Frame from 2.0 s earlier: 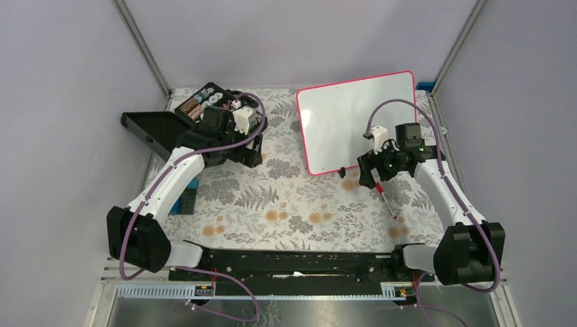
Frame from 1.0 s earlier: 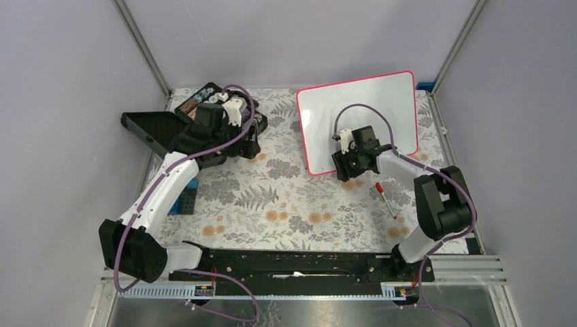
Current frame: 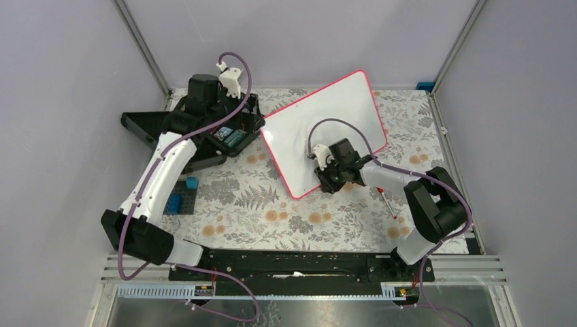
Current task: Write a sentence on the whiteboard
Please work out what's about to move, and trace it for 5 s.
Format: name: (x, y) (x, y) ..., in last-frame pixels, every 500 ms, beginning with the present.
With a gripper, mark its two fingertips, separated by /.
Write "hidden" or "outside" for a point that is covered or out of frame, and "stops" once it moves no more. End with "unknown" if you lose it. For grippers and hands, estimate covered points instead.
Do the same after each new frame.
red-framed whiteboard: (325, 133) (308, 141) (298, 148) (290, 156) (282, 164) (271, 172) stops
white marker pen: (387, 201) (387, 201) (387, 201) (387, 201) (387, 201) (387, 201) (387, 201) (387, 201) (387, 201) (380, 199) (351, 202)
robot's left gripper: (240, 115)/(264, 121) (253, 127)/(272, 131) (262, 143)/(264, 143) (255, 154)/(256, 155) (243, 162)/(258, 165) (226, 147)/(247, 150) (222, 120)/(245, 126) (236, 123)/(258, 133) (236, 122)/(259, 133) (240, 121)/(262, 134) (291, 151)/(295, 178)
robot's right gripper: (323, 190)/(325, 187) (312, 200)/(314, 197) (313, 203)/(314, 199) (311, 205)/(313, 202) (308, 209)/(309, 205) (300, 220)/(303, 210) (315, 204)/(323, 184) (380, 195)/(392, 187) (383, 205)/(391, 201) (383, 195)/(383, 195) (342, 187)/(342, 187)

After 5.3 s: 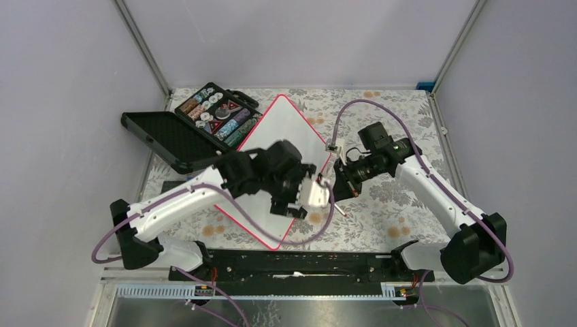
white marker pen: (334, 203) (333, 204) (332, 204) (323, 173) (323, 168) (323, 172) (325, 173) (355, 150) (389, 135) (398, 135) (398, 139)
red marker cap: hidden hidden hidden (302, 169) (305, 172) (305, 175) (307, 175) (306, 180) (332, 200) hidden hidden
robot's left gripper: (301, 181)/(295, 209) (308, 180)/(299, 201) (304, 196)/(303, 199) (298, 173)/(298, 175) (302, 177)/(302, 179) (302, 180)/(302, 182) (302, 181)/(302, 183) (301, 184)/(301, 186) (327, 199)/(327, 202) (341, 213)/(341, 215) (339, 211)/(340, 218)
robot's right gripper: (329, 200)/(329, 200) (320, 212)/(320, 212) (320, 210)/(321, 203) (328, 178)/(332, 168) (319, 170)/(320, 167) (317, 174)/(318, 173) (318, 175)/(319, 174) (352, 148)/(353, 148) (388, 133)/(389, 133) (394, 134)/(395, 135) (393, 139)/(394, 139)

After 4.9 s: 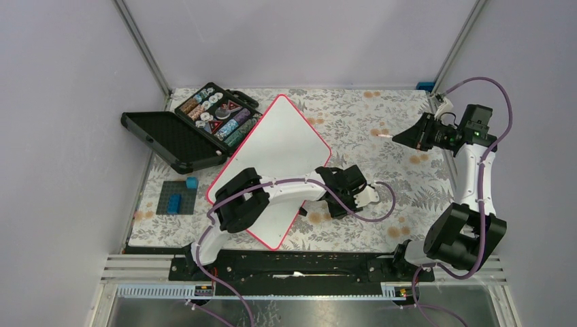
white marker pen: (398, 138) (393, 145) (378, 144) (379, 140) (378, 142) (377, 146) (375, 148) (371, 146) (366, 134) (346, 119) (307, 137)
robot's left gripper: (339, 212)/(341, 218) (332, 202)/(335, 223) (304, 164)/(309, 188) (311, 198)/(306, 217) (311, 203)/(305, 218) (304, 214)/(302, 217) (304, 219)/(302, 222) (314, 206)/(298, 225) (323, 184)/(314, 213) (248, 110)/(270, 126) (207, 126)/(230, 129)
robot's right gripper: (393, 138)/(394, 138) (389, 145)/(390, 145) (374, 143)/(375, 143) (374, 141)/(375, 141) (374, 141)/(375, 141) (372, 147)/(373, 146) (371, 149)/(372, 149) (370, 150)/(371, 150) (362, 133)/(364, 132) (351, 118)/(352, 117) (298, 139)/(299, 137)

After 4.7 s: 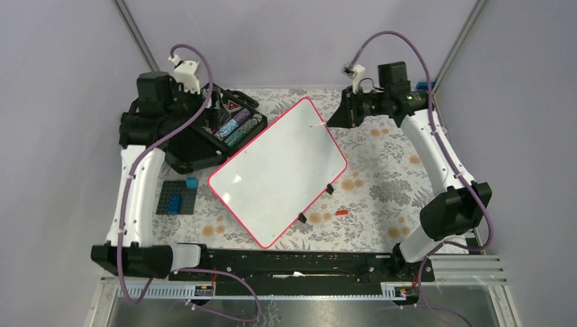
red-framed whiteboard: (280, 173) (280, 173) (282, 173) (284, 173) (287, 171) (287, 170) (287, 170) (287, 170) (288, 169) (293, 168) (293, 168)
white marker pen: (328, 123) (289, 149) (283, 157) (277, 165) (274, 172) (270, 174) (252, 174) (246, 169) stops
robot's left gripper: (204, 109)/(231, 114) (218, 134)/(234, 135) (245, 145)/(252, 147) (267, 155)/(268, 156) (279, 153)/(280, 154) (241, 137)/(249, 141) (233, 146)/(239, 147) (234, 150)/(238, 150) (239, 150)/(240, 150) (245, 150)/(245, 151) (245, 150)/(245, 151)
robot's right gripper: (327, 124)/(328, 123) (286, 150)/(287, 148) (271, 162)/(271, 159) (273, 168)/(273, 165) (274, 175)/(274, 172) (269, 174)/(269, 172) (249, 177)/(250, 175) (243, 171)/(243, 168) stops

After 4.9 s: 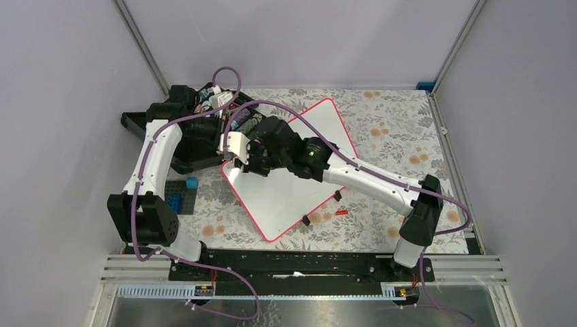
white marker pen: (244, 167) (246, 170) (247, 173) (248, 174) (250, 171) (251, 174) (254, 167) (257, 167) (260, 166) (274, 162) (272, 162)
robot's left gripper: (245, 150)/(245, 151) (244, 151)/(244, 151) (244, 151)/(244, 151) (244, 151)/(244, 151) (243, 151)/(244, 151) (244, 151)/(244, 151) (244, 151)/(244, 151) (244, 151)/(244, 151) (244, 151)/(245, 151) (230, 127)/(243, 140) (250, 139)/(259, 164)
robot's right gripper: (241, 167)/(241, 164) (244, 170)/(244, 167) (250, 177)/(250, 174) (250, 169)/(250, 166) (252, 170)/(252, 167) (256, 175)/(256, 172) (257, 168)/(257, 165) (258, 167)/(258, 164) (263, 169)/(263, 166) (275, 165)/(276, 163) (268, 163)/(269, 162)

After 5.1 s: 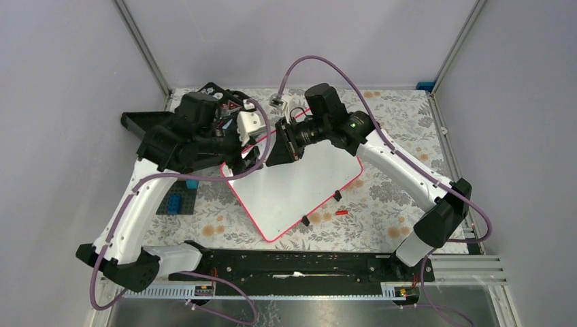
white marker pen: (271, 162) (265, 157) (263, 154) (264, 154) (264, 154) (266, 153) (274, 154) (286, 156) (277, 163) (268, 165) (263, 163)
robot's left gripper: (255, 143)/(263, 165) (260, 160)/(260, 162) (259, 160)/(260, 162) (259, 158)/(260, 160) (260, 158)/(260, 160) (260, 159)/(261, 161) (229, 134)/(246, 152) (227, 151)/(243, 159) (227, 152)/(242, 157) (235, 155)/(241, 156) (241, 155)/(241, 155)
robot's right gripper: (266, 163)/(267, 162) (263, 157)/(264, 156) (259, 152)/(262, 150) (260, 154)/(263, 151) (260, 154)/(263, 151) (262, 152)/(262, 152) (280, 137)/(280, 137) (289, 152)/(290, 151) (274, 164)/(275, 162) (265, 163)/(266, 162) (260, 161)/(261, 160)

